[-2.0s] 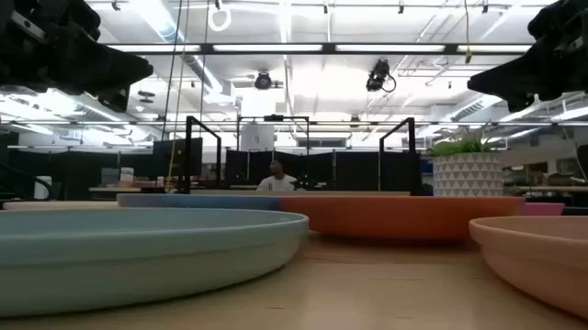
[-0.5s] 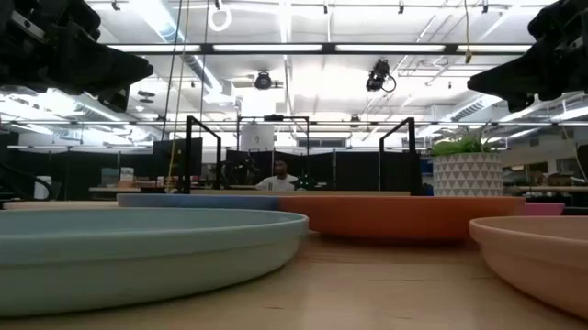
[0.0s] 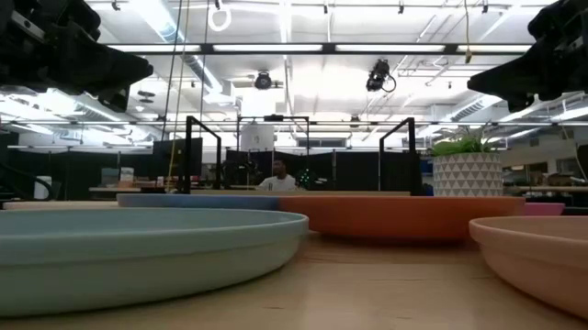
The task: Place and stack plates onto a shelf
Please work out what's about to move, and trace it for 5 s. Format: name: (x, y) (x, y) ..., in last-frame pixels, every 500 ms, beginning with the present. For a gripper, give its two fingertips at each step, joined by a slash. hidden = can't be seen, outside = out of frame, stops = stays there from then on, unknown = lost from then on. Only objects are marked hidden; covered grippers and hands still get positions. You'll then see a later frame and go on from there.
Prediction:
pink plate: (480, 216) (480, 216) (480, 216) (480, 216) (480, 216) (480, 216) (480, 216) (483, 215) (503, 209) (452, 170) (359, 133)
robot's left gripper: (153, 71)/(150, 68) (153, 71)/(150, 68) (153, 70)/(150, 66) (154, 42)/(151, 38) (153, 34)/(150, 30) (154, 38)/(150, 34) (154, 38)/(150, 35) (154, 34)/(150, 30) stops
robot's right gripper: (469, 83)/(466, 86) (469, 83)/(466, 86) (469, 83)/(466, 86) (470, 41)/(466, 46) (473, 99)/(468, 104) (479, 155)/(472, 156) (506, 187)/(487, 182) (530, 214)/(520, 210) (541, 216)/(540, 215) (490, 148)/(489, 148) (382, 121)/(381, 121)

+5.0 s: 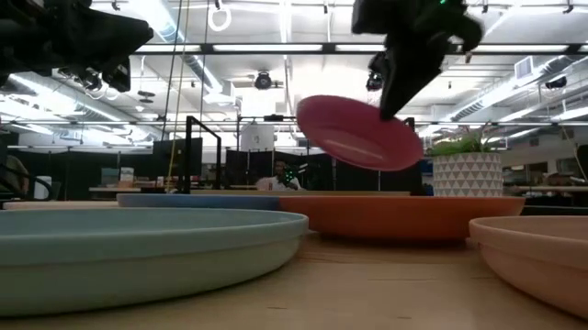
pink plate: (359, 133) (343, 155) (354, 181) stops
blue plate: (203, 207) (203, 207) (203, 207) (203, 207) (203, 207) (203, 207) (203, 207) (203, 207) (203, 207) (203, 207) (220, 206)
orange plate: (401, 219) (401, 219) (401, 219) (401, 219) (401, 219) (401, 219) (401, 219) (401, 219) (401, 219) (401, 219) (413, 219)
robot's right gripper: (382, 121)/(381, 121) (359, 149)/(359, 149) (367, 177)/(367, 177) (366, 180)/(365, 180) (361, 180)/(360, 179) (357, 179)/(356, 177) (332, 160)/(325, 157) (300, 157)/(292, 154) (254, 191)/(248, 184) (257, 213)/(251, 207) (258, 207)/(257, 207)

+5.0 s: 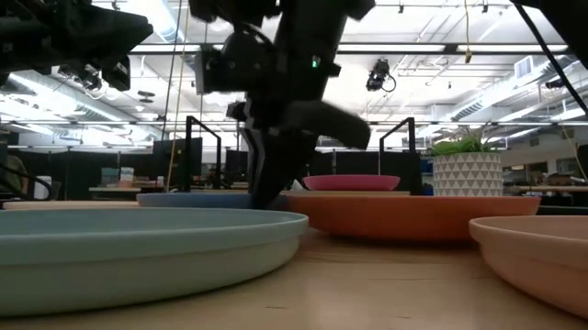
blue plate: (220, 206) (264, 154) (303, 133) (334, 148) (346, 168) (348, 178) stops
robot's right gripper: (258, 207)/(257, 207) (274, 138)/(273, 138) (306, 134)/(306, 134) (323, 145)/(323, 144) (332, 167)/(332, 167) (331, 169)/(333, 168) (321, 158)/(324, 157) (325, 154)/(320, 155) (357, 129)/(345, 137) (517, 152)/(492, 151) (586, 193)/(551, 188)

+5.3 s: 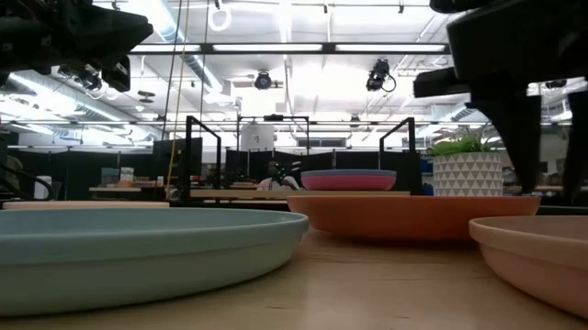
orange plate: (413, 219) (413, 217) (415, 214) (372, 165) (340, 129) (335, 127) (344, 151) (347, 166) (348, 171) stops
robot's right gripper: (573, 195)/(536, 191) (563, 227)/(531, 221) (529, 221)/(526, 220) (446, 144)/(444, 143) (394, 110)/(393, 110) (364, 127)/(363, 127) (366, 150)/(365, 150) (363, 154)/(360, 152) (373, 146)/(371, 144) (355, 137)/(350, 138) (339, 57)/(321, 63)

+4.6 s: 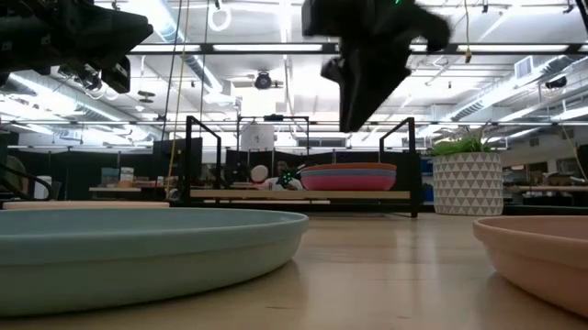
peach plate: (573, 260) (573, 260) (573, 260) (573, 260) (524, 243) (486, 230) (474, 228) (474, 228) (436, 217) (331, 168) (274, 140)
robot's right gripper: (354, 130)/(347, 132) (340, 36)/(321, 44) (440, 131)/(414, 138) (523, 198)/(495, 201) (502, 231)/(480, 228) (404, 187)/(396, 181) (536, 161)/(506, 166) outside/(561, 223) (580, 244)/(574, 243) (387, 151)/(386, 151) (291, 146)/(291, 145)

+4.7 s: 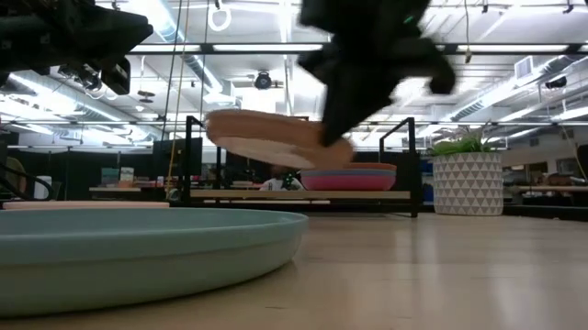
peach plate: (278, 140) (271, 140) (263, 140) (261, 148) (264, 163) (261, 178) (260, 183) (260, 183) (257, 183) stops
robot's right gripper: (323, 146)/(322, 146) (282, 138)/(282, 138) (268, 132)/(268, 132) (269, 146)/(269, 146) (271, 167)/(271, 167) (274, 169)/(273, 167) (272, 164)/(272, 161) (310, 157)/(312, 154) (309, 172)/(310, 170) (291, 157)/(291, 156) (305, 151)/(296, 151)

